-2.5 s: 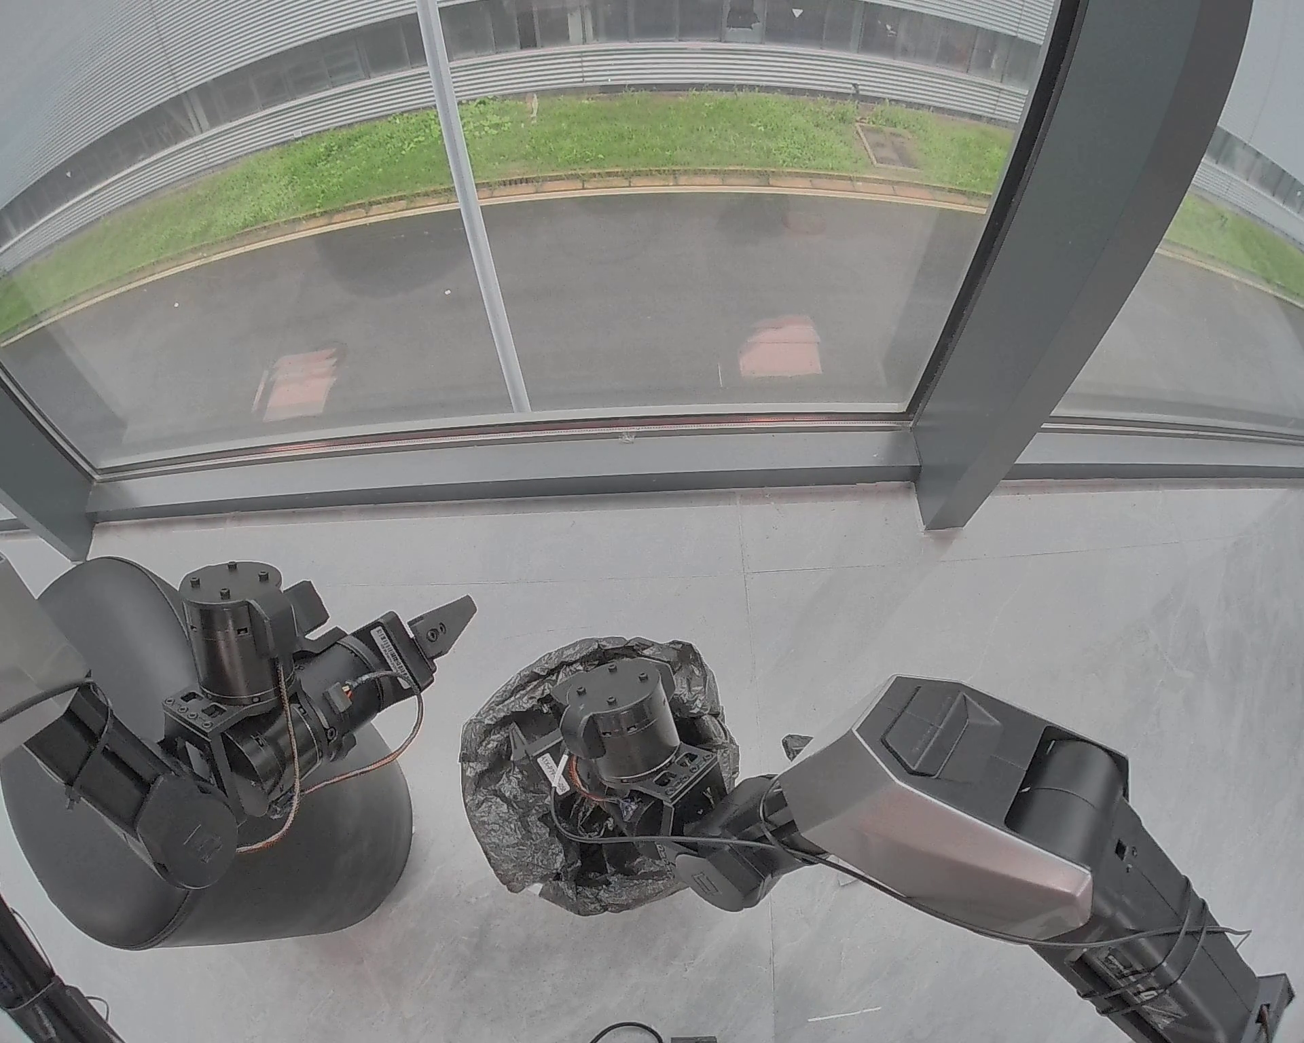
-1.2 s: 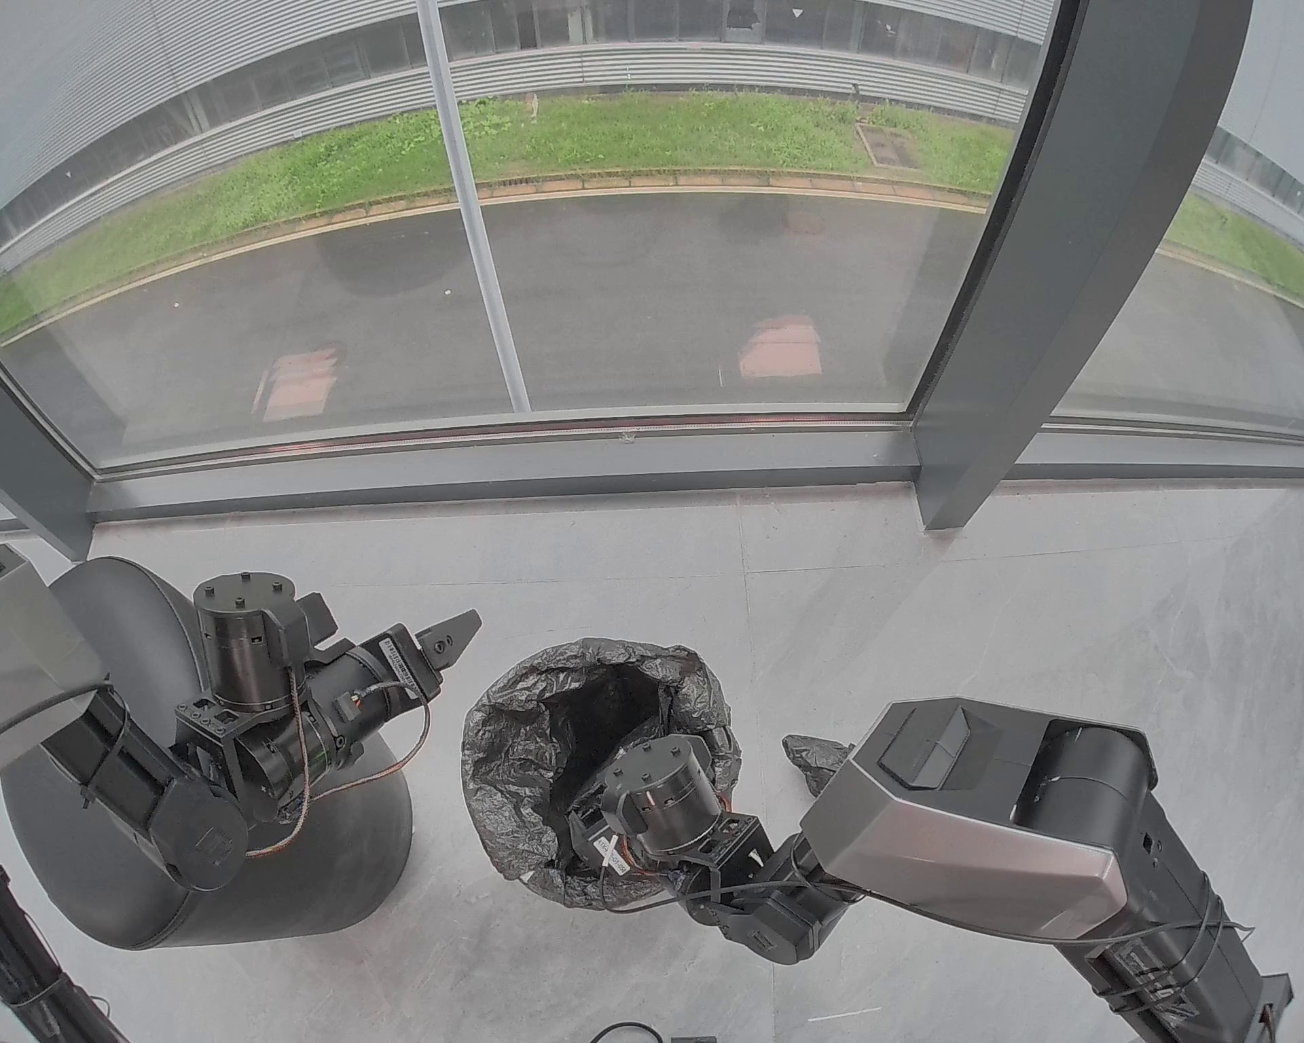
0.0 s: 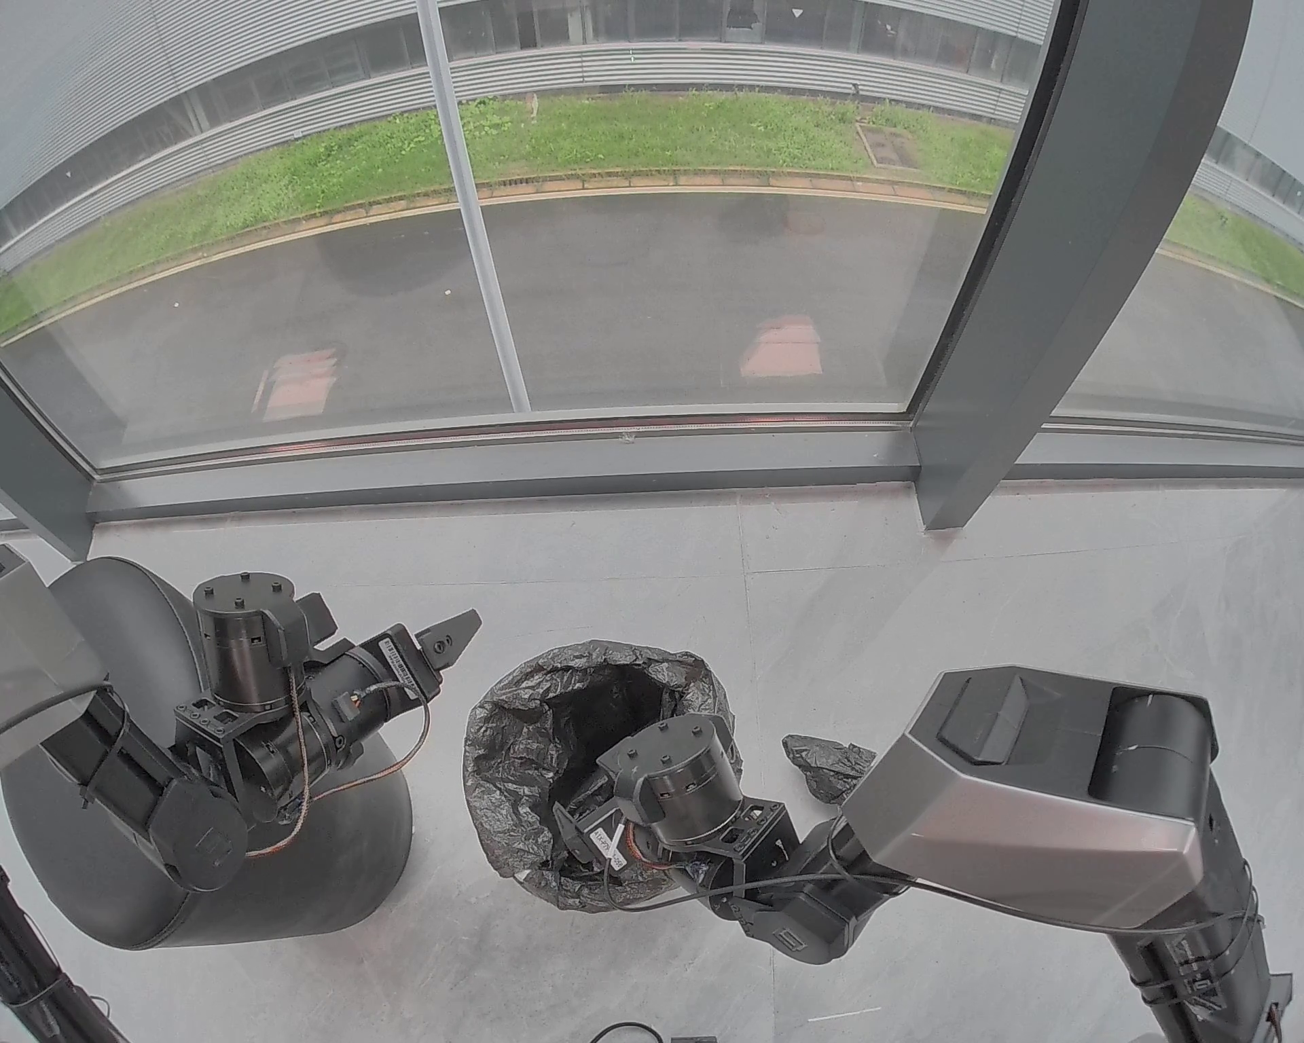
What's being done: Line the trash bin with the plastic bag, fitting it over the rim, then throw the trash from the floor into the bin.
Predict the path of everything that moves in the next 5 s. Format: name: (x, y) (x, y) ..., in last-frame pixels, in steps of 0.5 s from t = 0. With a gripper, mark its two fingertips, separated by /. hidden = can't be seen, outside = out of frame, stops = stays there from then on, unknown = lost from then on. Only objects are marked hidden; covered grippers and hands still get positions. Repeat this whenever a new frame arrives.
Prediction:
robot's left gripper: (394, 663)/(477, 624) (352, 598)/(436, 555) (171, 586)/(253, 564) (2, 793)/(69, 821) (14, 874)/(95, 894) (48, 885)/(134, 918) stops
robot's right gripper: (564, 805)/(651, 742) (626, 750)/(735, 685) (727, 691)/(847, 637) (790, 690)/(910, 643) (816, 701)/(931, 659) (787, 636)/(891, 603) (773, 629)/(864, 598) (778, 624)/(858, 592) (780, 655)/(855, 622) (776, 668)/(849, 635) (793, 726)/(864, 690)

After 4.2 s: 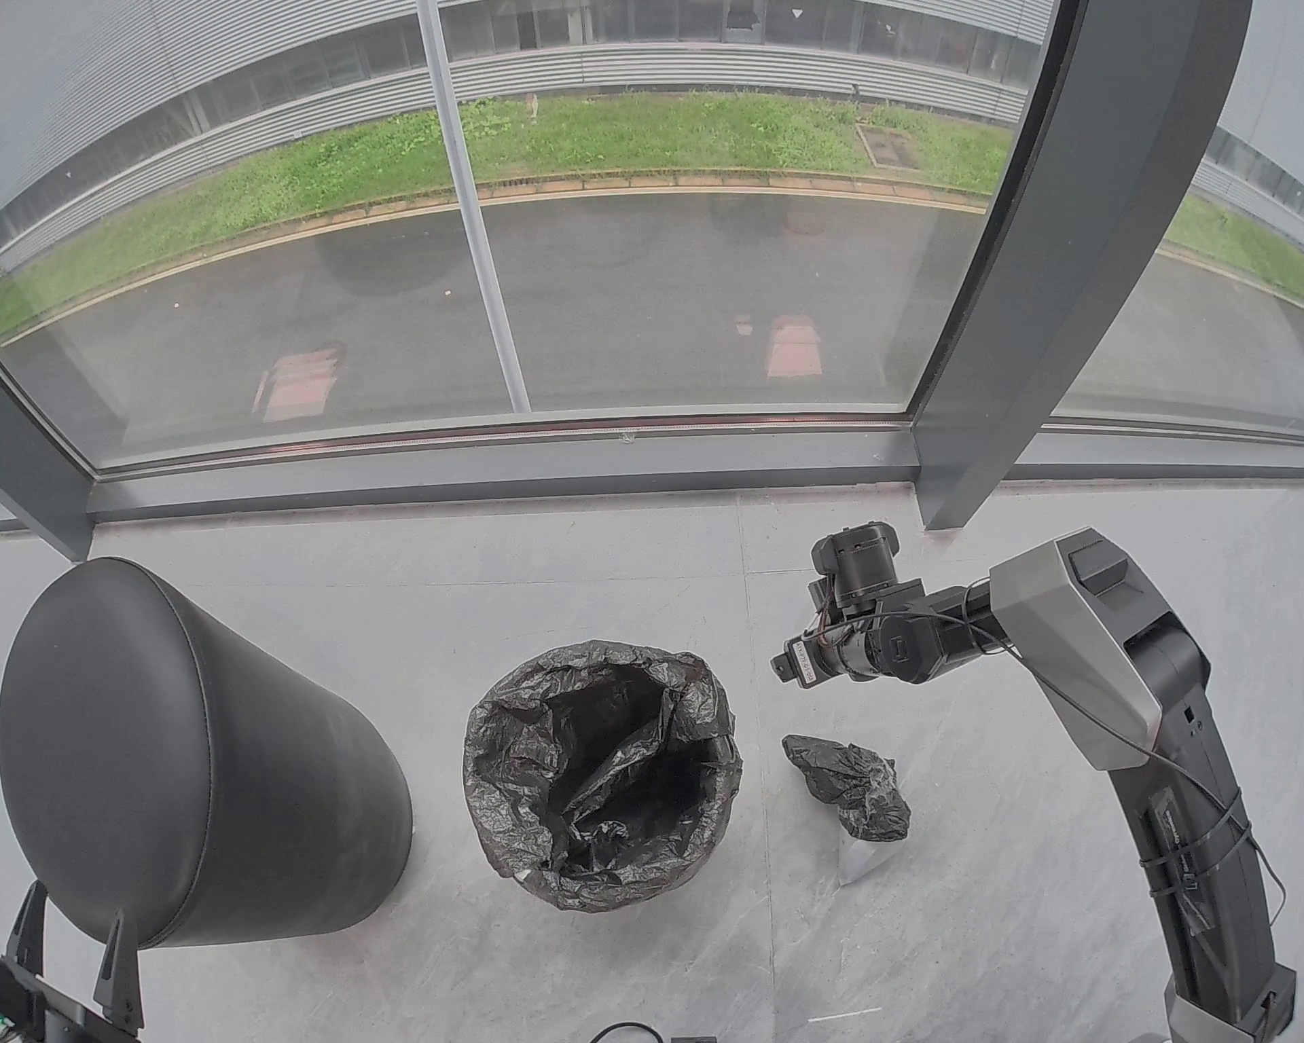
crumpled black and white trash bundle: (852, 801) (852, 801) (852, 801) (852, 801) (852, 801) (850, 802) (853, 804) (855, 803) (851, 785) (844, 773) (842, 765)
robot's right gripper: (779, 662)/(853, 630) (776, 677)/(849, 644) (796, 749)/(865, 713) (807, 759)/(876, 723) (818, 770)/(884, 731) (832, 815)/(895, 769) (838, 881)/(900, 840) (835, 875)/(901, 841) (828, 848)/(895, 816) (827, 827)/(896, 793) (843, 813)/(877, 796)

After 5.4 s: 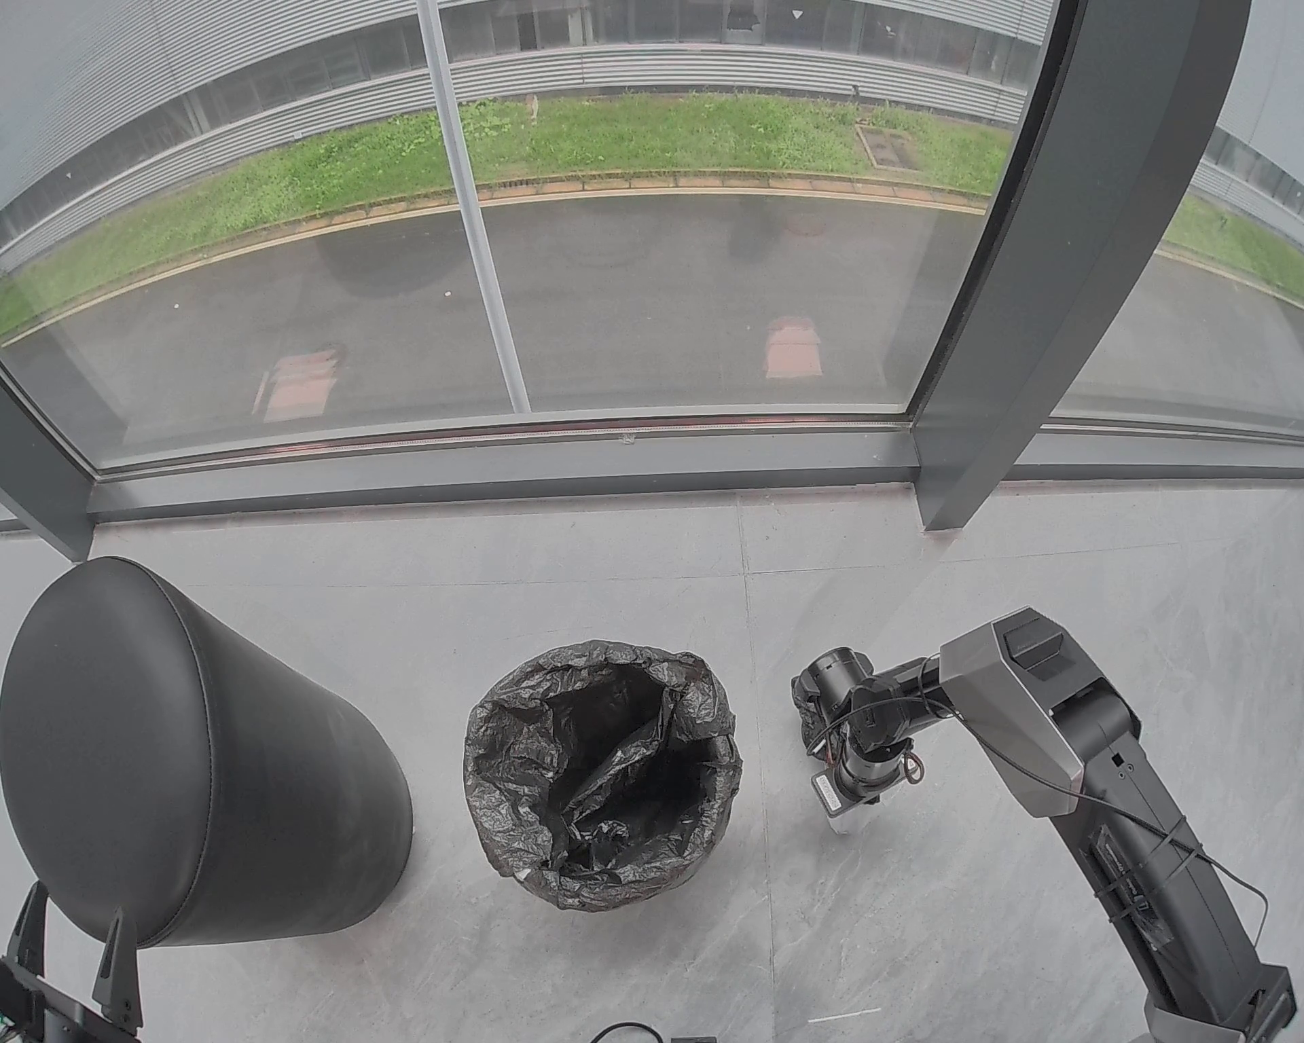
crumpled black and white trash bundle: (837, 754) (764, 677) (691, 599) (609, 624) (521, 717) (508, 754) (544, 774) (570, 786) (570, 786) (576, 786) (584, 787)
robot's right gripper: (856, 796)/(861, 794) (856, 723)/(861, 720) (780, 641)/(786, 636) (635, 669)/(641, 662) (585, 760)/(590, 751) (584, 793)/(588, 785) (564, 831)/(613, 745) (552, 829)/(611, 731) (574, 777)/(576, 773) (557, 748)/(559, 745) (584, 743)/(587, 740)

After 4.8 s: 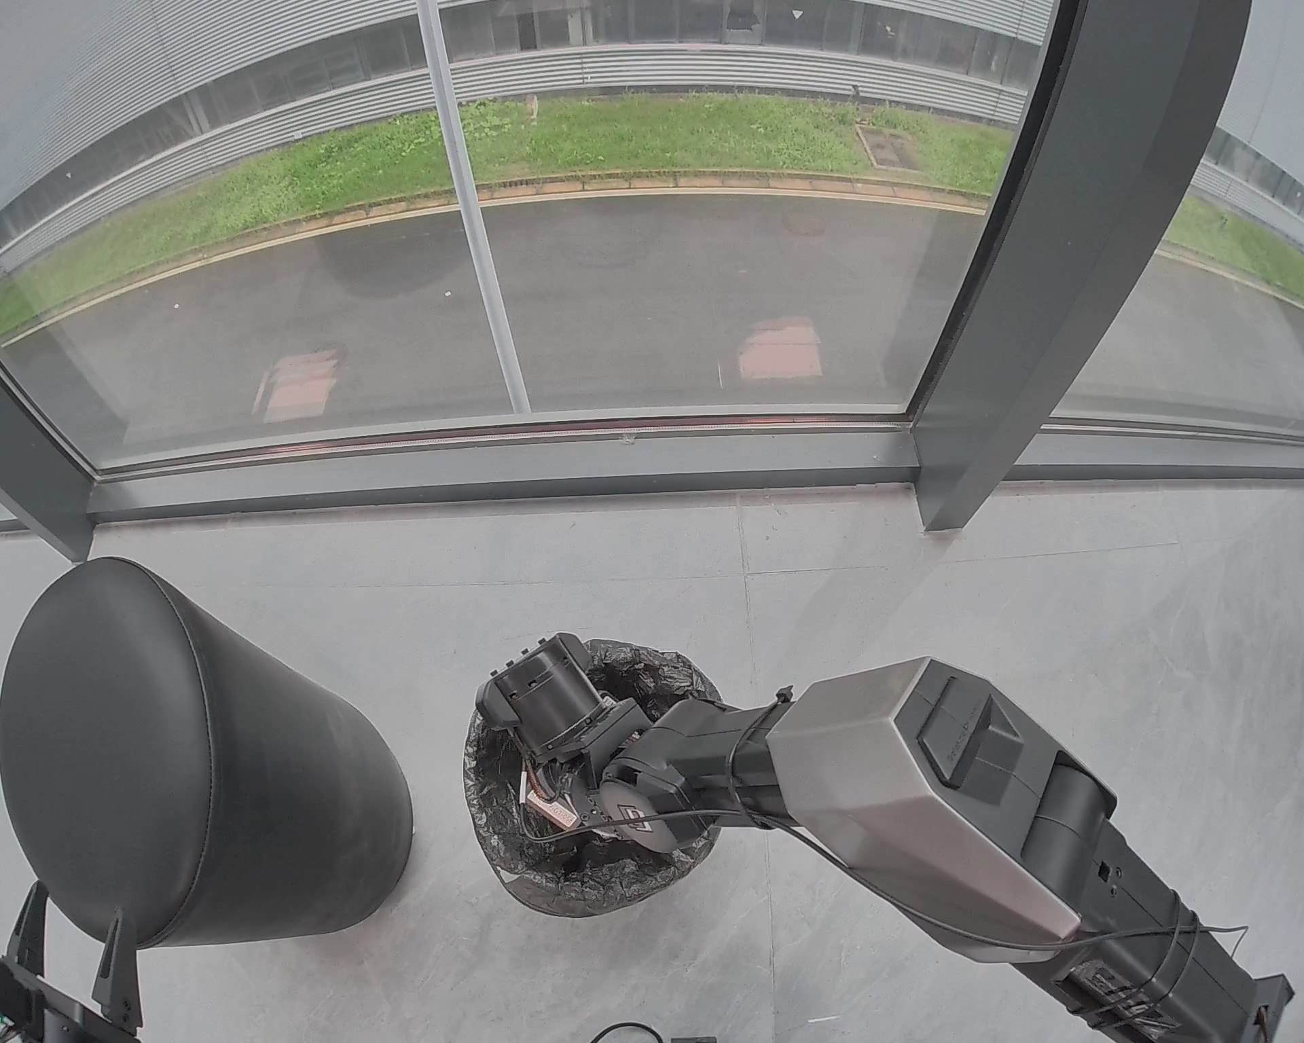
crumpled black and white trash bundle: (579, 786) (593, 788) (615, 792) stops
robot's right gripper: (570, 747)/(573, 744) (611, 756)/(614, 753) (634, 780)/(636, 778) (610, 766)/(612, 763) (567, 737)/(570, 734) (619, 744)/(621, 742) (605, 751)/(607, 748) (551, 647)/(554, 644) (597, 455)/(601, 452) (810, 321)/(814, 318) (1163, 257)/(1166, 254)

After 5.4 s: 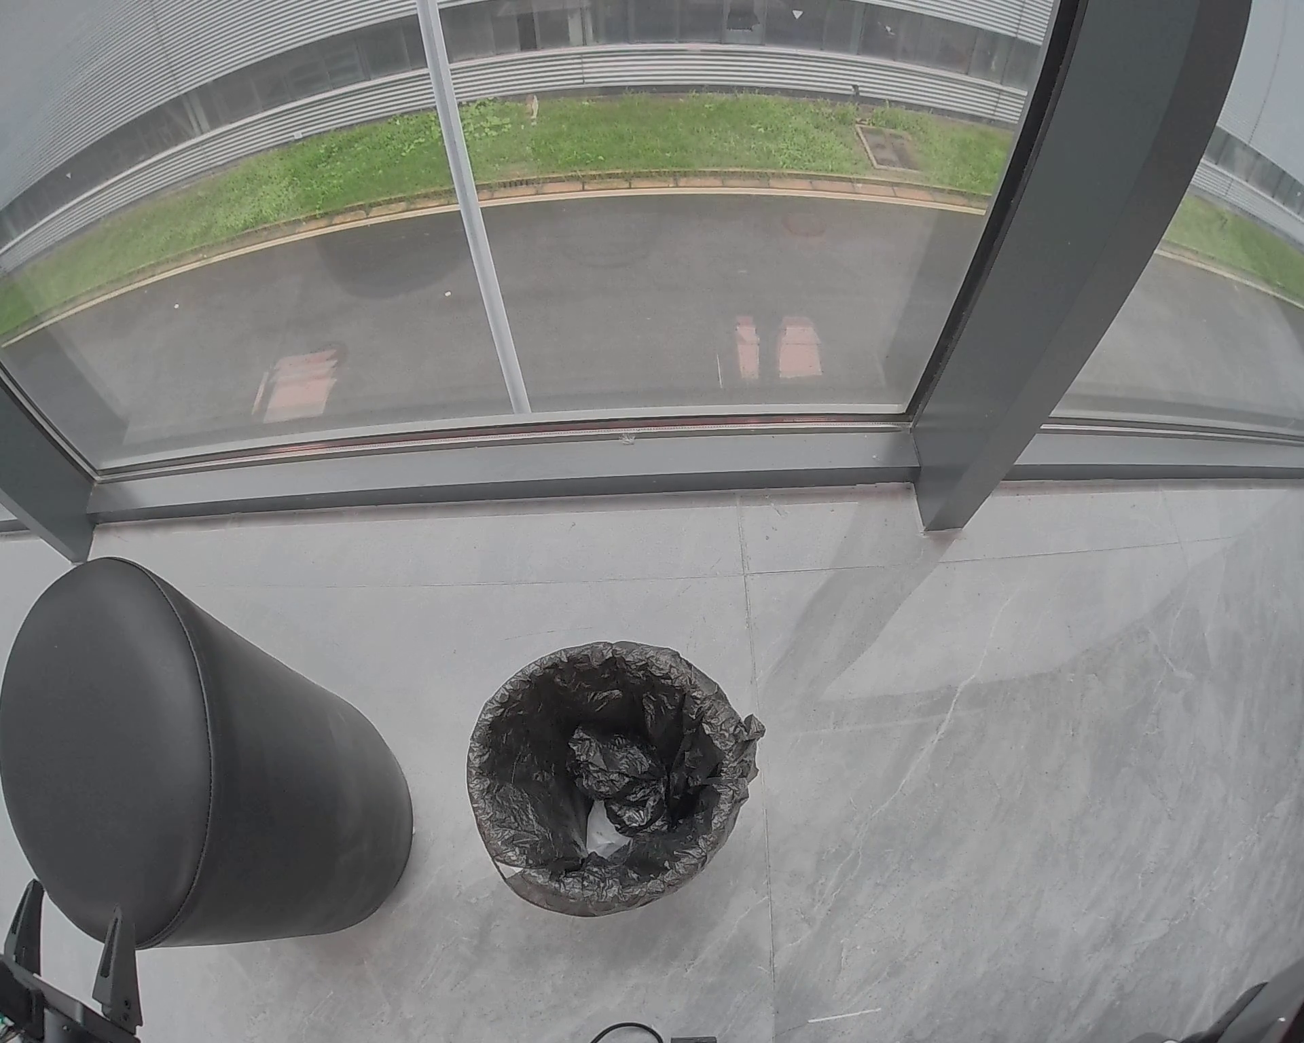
robot's left gripper: (46, 886)/(126, 911) (34, 876)/(119, 906) (42, 876)/(131, 915) (59, 885)/(149, 930) stops
robot's right gripper: outside outside outside outside outside outside outside (1292, 826)/(1295, 825) (1291, 828)/(1293, 826) (1276, 839)/(1279, 836) (1267, 850)/(1269, 848)

